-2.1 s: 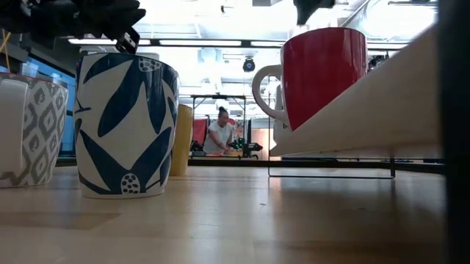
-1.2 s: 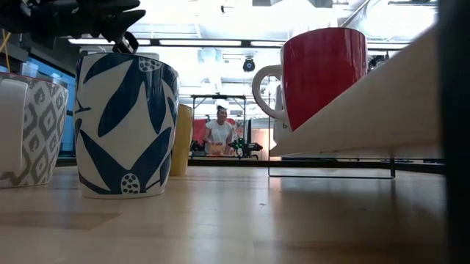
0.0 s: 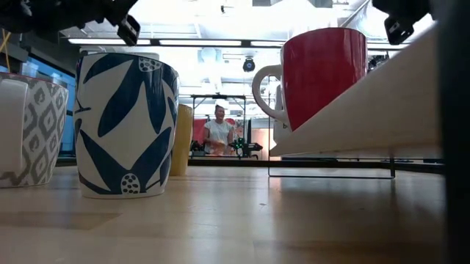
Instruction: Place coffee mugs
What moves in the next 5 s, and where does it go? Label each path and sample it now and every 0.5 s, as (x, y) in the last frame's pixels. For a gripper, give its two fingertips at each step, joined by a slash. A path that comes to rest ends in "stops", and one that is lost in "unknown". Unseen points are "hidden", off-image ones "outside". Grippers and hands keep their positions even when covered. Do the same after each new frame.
left gripper: (141, 0)/(135, 0) (165, 1)/(156, 0) (183, 1)/(172, 0) (179, 2)/(170, 0) (181, 13)/(178, 5) (183, 38)/(183, 28) (182, 53)/(168, 48) (181, 69)/(153, 67) (169, 101)/(137, 95) (172, 111)/(135, 107) (175, 121)/(147, 118)
right gripper: (372, 3)/(382, 0) (377, 18)/(389, 8) (382, 23)/(397, 12) (390, 0)/(404, 0) (390, 1)/(406, 0) (388, 4)/(407, 0) (388, 11)/(405, 0) (387, 17)/(404, 0) (387, 23)/(403, 4) stops

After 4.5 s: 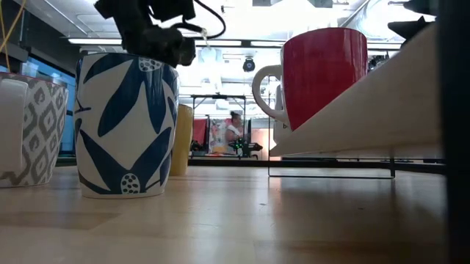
yellow mug: (170, 139) (171, 139) (173, 139) (177, 133) (192, 100) (219, 45) (256, 9) hidden hidden hidden hidden
left gripper: (172, 111)/(135, 107) (175, 121)/(147, 118) (179, 131)/(158, 128) (184, 132)/(171, 129) (198, 95)/(187, 91) (220, 41)/(211, 37) outside outside outside outside outside

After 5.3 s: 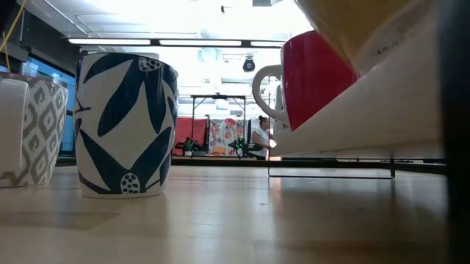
yellow mug: (371, 15) (353, 40) (349, 47) (356, 47) (371, 48) (383, 48) stops
left gripper: outside outside outside outside outside outside outside outside outside (148, 33)/(162, 30) (137, 46)/(149, 40)

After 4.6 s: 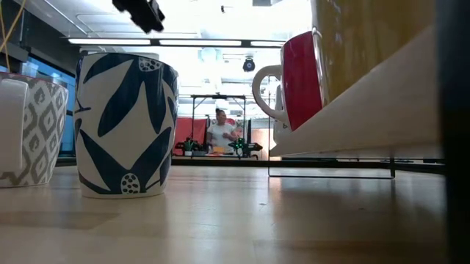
left gripper: (148, 33)/(162, 30) (134, 49)/(146, 42) (121, 65)/(130, 54) (126, 67)/(135, 57) (133, 62)/(140, 54) (135, 60)/(142, 52) (134, 58)/(141, 51) (137, 45)/(135, 34) (134, 38)/(131, 28) stops
right gripper: outside outside outside outside outside outside outside outside outside (158, 18)/(147, 0) (153, 43)/(138, 20)

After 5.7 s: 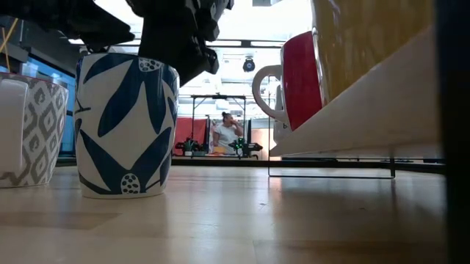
blue and white floral mug: (126, 125) (126, 125) (126, 125) (123, 118) (145, 22) hidden hidden hidden hidden hidden hidden
right gripper: (163, 94)/(137, 69) (159, 100)/(129, 74) (162, 111)/(145, 99) (159, 109)/(144, 96) (175, 29)/(162, 15) outside outside outside outside outside outside

